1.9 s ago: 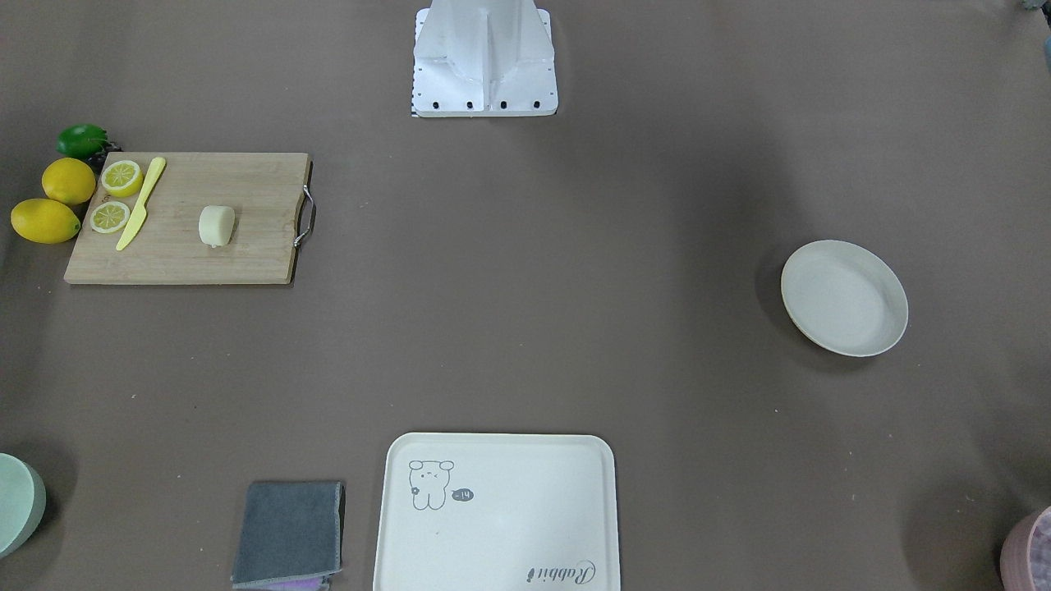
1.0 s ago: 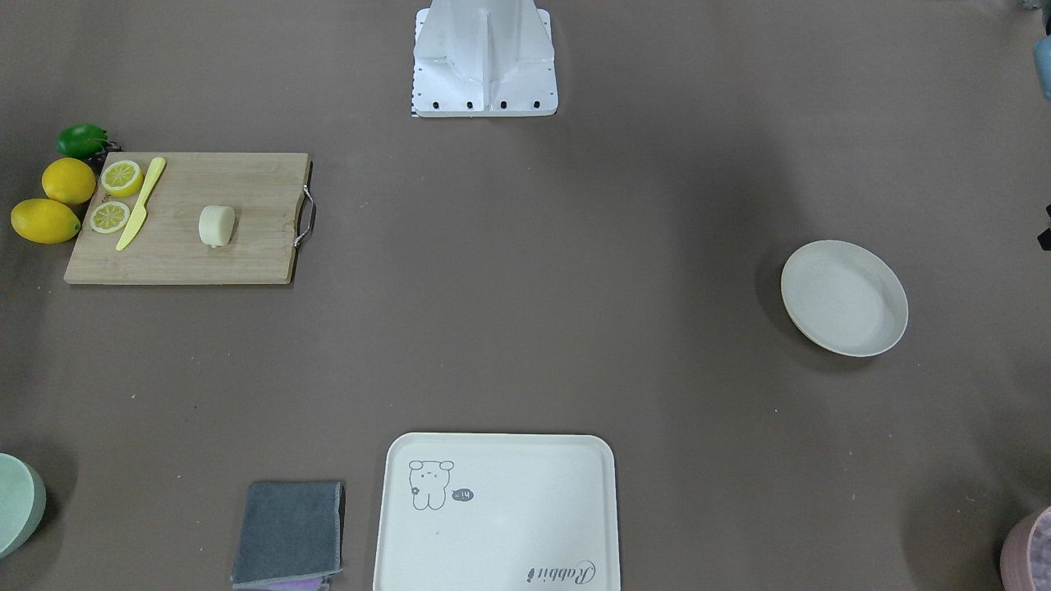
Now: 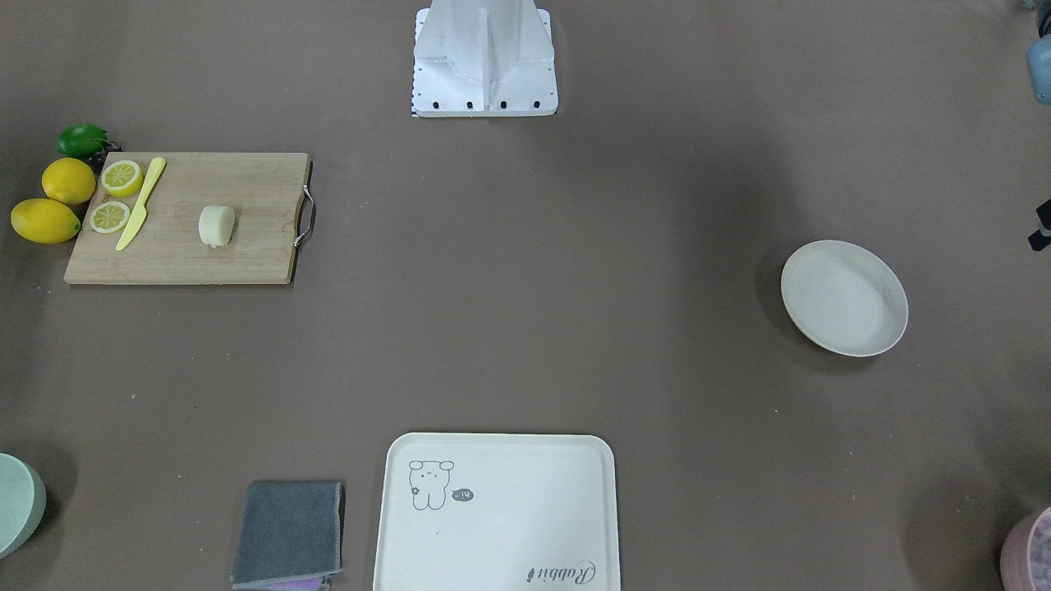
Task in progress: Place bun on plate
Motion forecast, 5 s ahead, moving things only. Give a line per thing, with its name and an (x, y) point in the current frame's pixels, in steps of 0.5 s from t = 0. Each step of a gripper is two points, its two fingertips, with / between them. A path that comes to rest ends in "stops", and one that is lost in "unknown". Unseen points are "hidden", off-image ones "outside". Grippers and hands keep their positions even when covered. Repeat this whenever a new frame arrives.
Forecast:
round cream plate: (844, 299) (844, 299) (844, 299) (844, 299) (844, 299) (844, 299) (844, 299) (838, 301) (822, 305) (783, 305) (645, 286)
robot's left gripper: outside/(1031, 251) outside/(993, 265) (1004, 293)/(949, 293) (967, 308)/(916, 307) (938, 310)/(889, 306) (932, 313)/(890, 308) (920, 313)/(888, 309) (910, 312)/(887, 309) (896, 310)/(893, 310) (850, 305)/(848, 305) (700, 280)/(698, 280)

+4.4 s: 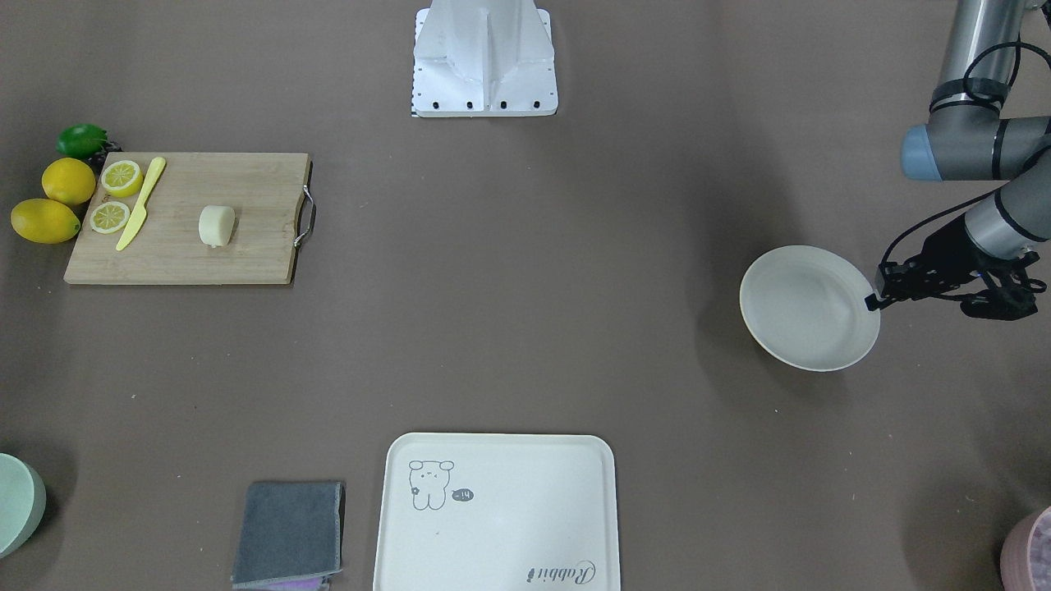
round cream plate: (810, 309) (671, 290) (541, 272) (507, 265) (485, 264) stops
small white bun: (217, 225) (217, 225) (217, 225) (217, 225) (217, 225) (217, 225) (222, 225) (246, 227) (296, 231) (411, 238) (461, 247)
robot's left gripper: (865, 308)/(863, 307) (731, 285)/(729, 284) (599, 265)/(597, 264) (558, 256)/(556, 256) (543, 258)/(541, 258) (548, 259)/(529, 258) (567, 259)/(520, 258) (572, 262)/(525, 261) (635, 277)/(588, 275) (721, 289)/(674, 287) (738, 292)/(692, 292)
robot's right gripper: outside outside (104, 309)/(36, 322) (203, 259)/(142, 273) (230, 242)/(175, 253) (230, 231)/(178, 240) (231, 222)/(186, 230) (228, 221)/(214, 223) (301, 226)/(293, 228) (425, 228)/(419, 230) (474, 258)/(468, 259)

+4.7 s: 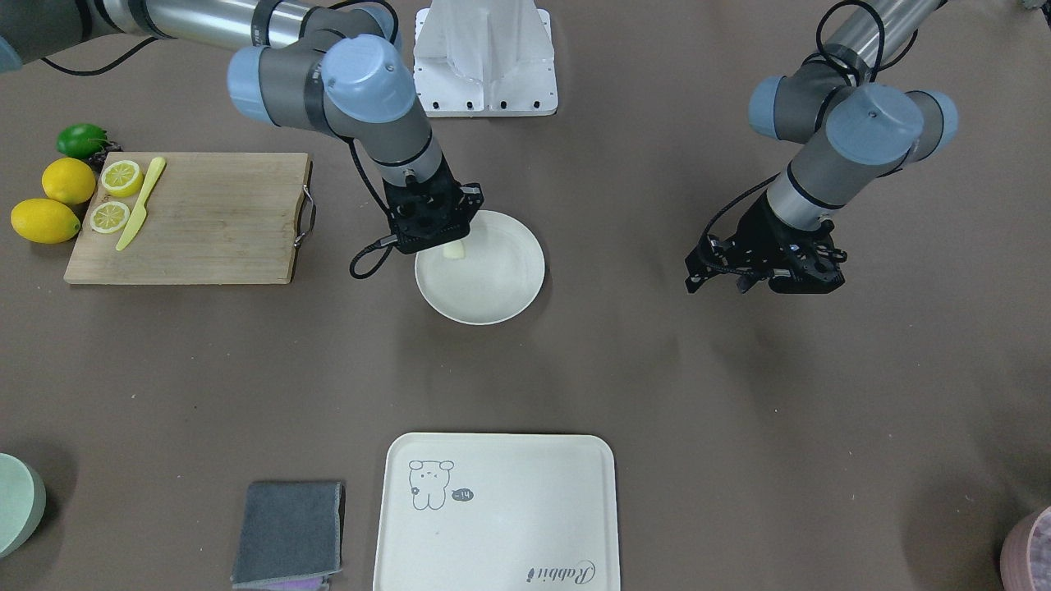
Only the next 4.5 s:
small white bun: (452, 241) (467, 250) (481, 258) stops
robot's left gripper: (734, 290)/(687, 290) (738, 293)/(692, 293) (740, 294)/(694, 294) (743, 294)/(696, 295) (811, 310)/(761, 311) (1025, 305)/(964, 301) outside outside stops
robot's right gripper: (455, 242)/(449, 243) (479, 262)/(473, 264) (483, 257)/(476, 259) (495, 256)/(459, 264) (423, 299)/(359, 307) (120, 344)/(43, 358) outside outside outside outside

